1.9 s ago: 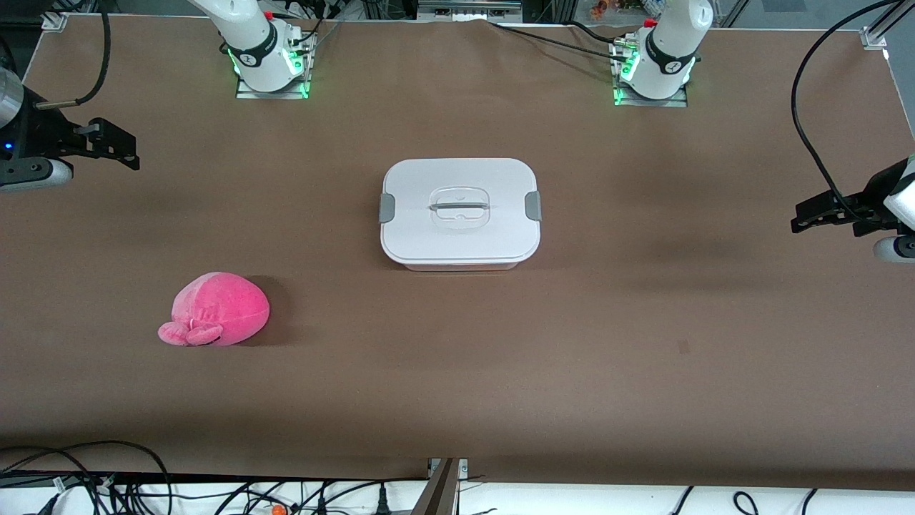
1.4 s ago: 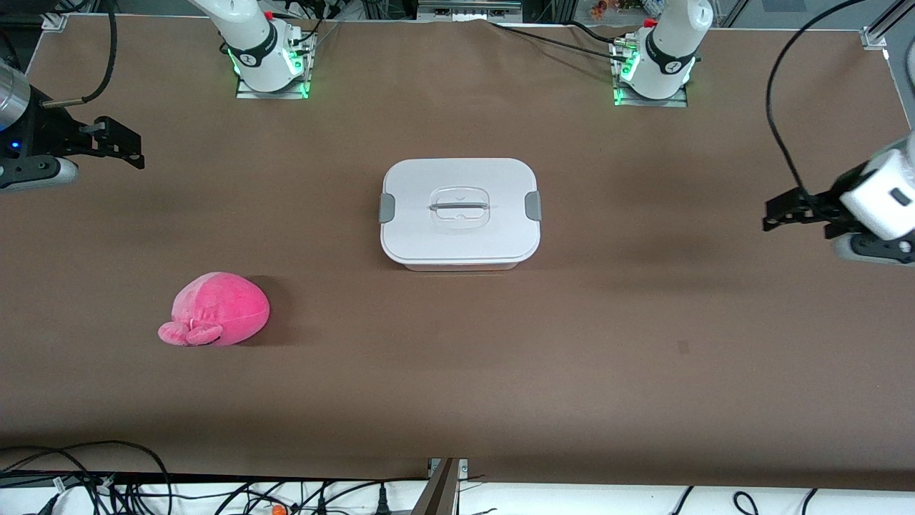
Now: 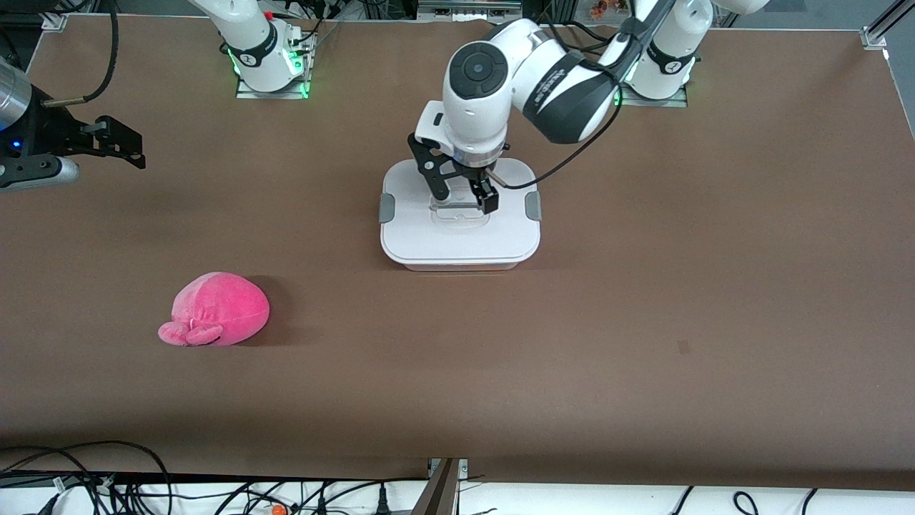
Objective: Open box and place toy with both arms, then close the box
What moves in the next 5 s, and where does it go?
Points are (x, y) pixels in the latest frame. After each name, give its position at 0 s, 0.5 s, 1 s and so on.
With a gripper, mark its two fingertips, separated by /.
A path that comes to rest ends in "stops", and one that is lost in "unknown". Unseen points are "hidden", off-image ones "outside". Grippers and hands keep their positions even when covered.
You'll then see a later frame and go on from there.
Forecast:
white box lid with handle: (460, 210) (460, 210) (460, 210) (461, 210) (463, 207) (485, 206) (549, 210) (691, 239) (782, 248) (799, 253) (797, 254)
robot's left gripper: (463, 166)/(482, 204) (453, 170)/(462, 207) (456, 177)/(462, 214) (456, 183)/(458, 204) (458, 196)/(458, 199) (471, 193)/(471, 196) (543, 198)/(544, 201) (702, 230)/(704, 234) (798, 243)/(799, 247) (811, 248)/(812, 252) (807, 248)/(808, 252)
robot's right gripper: (80, 172)/(140, 164) (80, 172)/(140, 164) (80, 173)/(140, 164) (80, 173)/(140, 164) (79, 172)/(140, 164) (79, 172)/(140, 164) (79, 174)/(140, 165) (107, 211)/(163, 203) (154, 274)/(201, 267) (174, 301)/(215, 296) (184, 310)/(216, 306)

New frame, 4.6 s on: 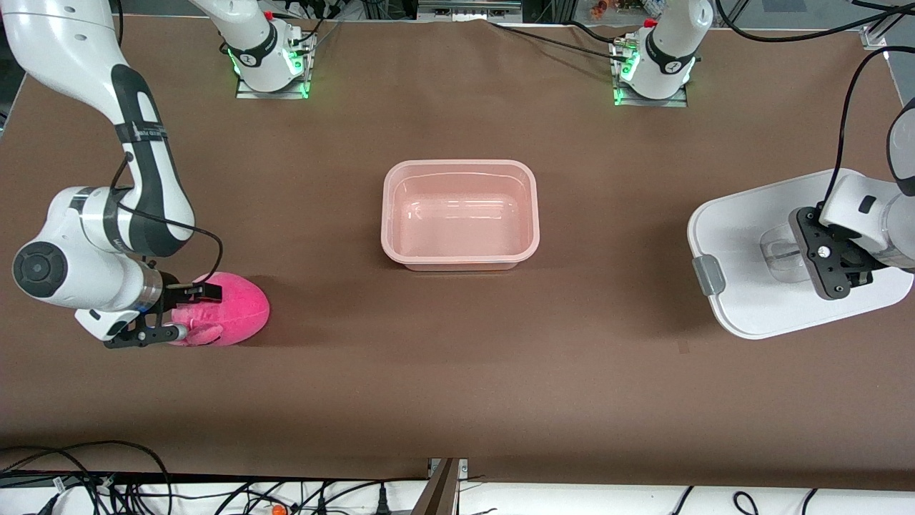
white box lid with handle: (801, 253) (796, 255) (793, 255) (791, 255) (791, 255) (791, 255) (791, 255) (791, 255) (789, 255) (742, 251) (601, 233)
pink plush toy: (217, 309) (220, 312) (223, 311) (243, 295) (297, 247) (388, 203) (421, 203) (441, 214) (460, 223) (472, 223) (472, 223)
robot's left gripper: (811, 248)/(812, 252) (806, 248)/(808, 252) (803, 248)/(805, 252) (801, 248)/(802, 252) (800, 248)/(801, 252) (800, 248)/(801, 252) (800, 248)/(801, 252) (800, 248)/(801, 252) (800, 248)/(801, 252) (770, 248)/(771, 252) (603, 229)/(602, 233)
robot's right gripper: (175, 303)/(216, 299) (187, 310)/(215, 306) (199, 310)/(206, 308) (223, 291)/(227, 289) (274, 247)/(276, 243) (395, 185)/(396, 181) (420, 191)/(420, 187) (444, 211)/(444, 205) (459, 231)/(467, 200) (362, 291)/(394, 254) (247, 250)/(298, 221)

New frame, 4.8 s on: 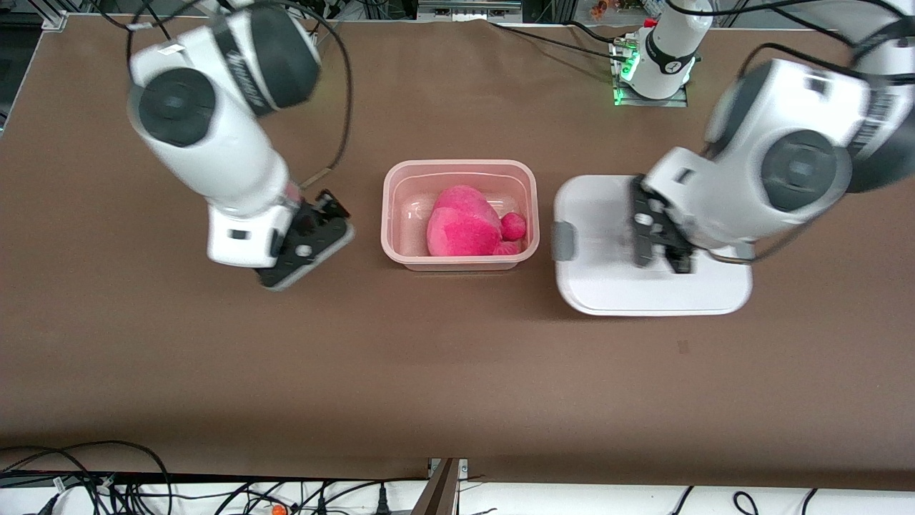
white box lid with handle: (653, 245) (498, 212) (463, 204) stops
robot's left gripper: (668, 239)/(669, 243) (501, 199)/(501, 203) (458, 190)/(458, 193) (463, 200)/(463, 203) (462, 201)/(462, 203) (460, 202)/(460, 205) (458, 203)/(458, 206) (473, 209)/(480, 236) (562, 267)/(593, 308) (695, 282)/(751, 316) (777, 273)/(839, 290)
robot's right gripper: (291, 270)/(337, 237) (166, 207)/(222, 187) (126, 176)/(183, 165) (111, 171)/(168, 161) (109, 172)/(166, 164) (102, 173)/(158, 166) (103, 172)/(160, 165) (97, 179)/(155, 172) stops

